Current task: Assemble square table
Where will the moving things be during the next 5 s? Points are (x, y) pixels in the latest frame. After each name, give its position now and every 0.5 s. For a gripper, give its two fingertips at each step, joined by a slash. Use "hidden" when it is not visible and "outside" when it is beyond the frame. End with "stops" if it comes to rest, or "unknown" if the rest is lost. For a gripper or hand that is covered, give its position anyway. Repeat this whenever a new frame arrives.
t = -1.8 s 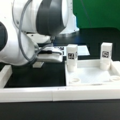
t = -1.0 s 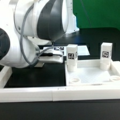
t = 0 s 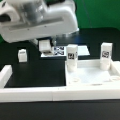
white table leg: (46, 48) (53, 47) (62, 48) (90, 47) (103, 48) (110, 52) (115, 55) (116, 58) (116, 62) (116, 65) (117, 66)
gripper: (42, 47)/(52, 45) (41, 46)/(51, 44) (61, 43)/(72, 42) (78, 42)/(89, 41) (96, 43)/(107, 42) (107, 48)/(118, 47) (109, 49)/outside (112, 54)/outside (113, 58)/outside (111, 62)/outside (112, 62)/outside

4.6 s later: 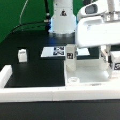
gripper: (111, 62)/outside (111, 62)/outside (112, 64)/outside (105, 64)/outside (109, 64)/outside (111, 63)/outside (117, 61)/outside (112, 62)/outside (104, 64)/outside (112, 64)/outside (111, 64)/outside

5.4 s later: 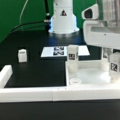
white table leg: (116, 67) (118, 66) (117, 68) (117, 68) (115, 68) (116, 68) (117, 68) (117, 68) (117, 68) (116, 68) (116, 68)
gripper: (115, 63)/outside outside (104, 64)/outside (101, 65)/outside (109, 65)/(119, 66) (114, 63)/outside (116, 63)/(119, 67) (109, 64)/outside (105, 66)/outside (112, 65)/outside (115, 63)/outside

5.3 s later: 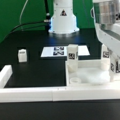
gripper: (115, 63)/outside (110, 64)/outside (107, 65)/outside (114, 64)/outside (117, 63)/outside (115, 64)/outside (105, 64)/outside (103, 66)/outside (110, 65)/outside (115, 64)/outside (115, 65)/(119, 68)

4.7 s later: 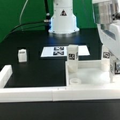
gripper: (116, 64)/(119, 68) (111, 63)/outside (106, 64)/outside (111, 66)/outside (113, 64)/outside (114, 64)/(117, 68) (116, 63)/(116, 68) (115, 61)/(114, 69) (107, 54)/(107, 62) (101, 53)/(103, 60) (87, 49)/(94, 54)

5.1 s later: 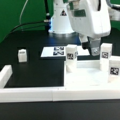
gripper: (86, 49)/(94, 54) (54, 47)/(66, 49) (48, 48)/(65, 49) (33, 52)/(52, 52) (31, 52)/(51, 50) (20, 51)/(39, 48) (15, 52)/(34, 50) (14, 52)/(32, 50) (11, 55)/(29, 52) (14, 54)/(31, 52) (16, 55)/(32, 54)

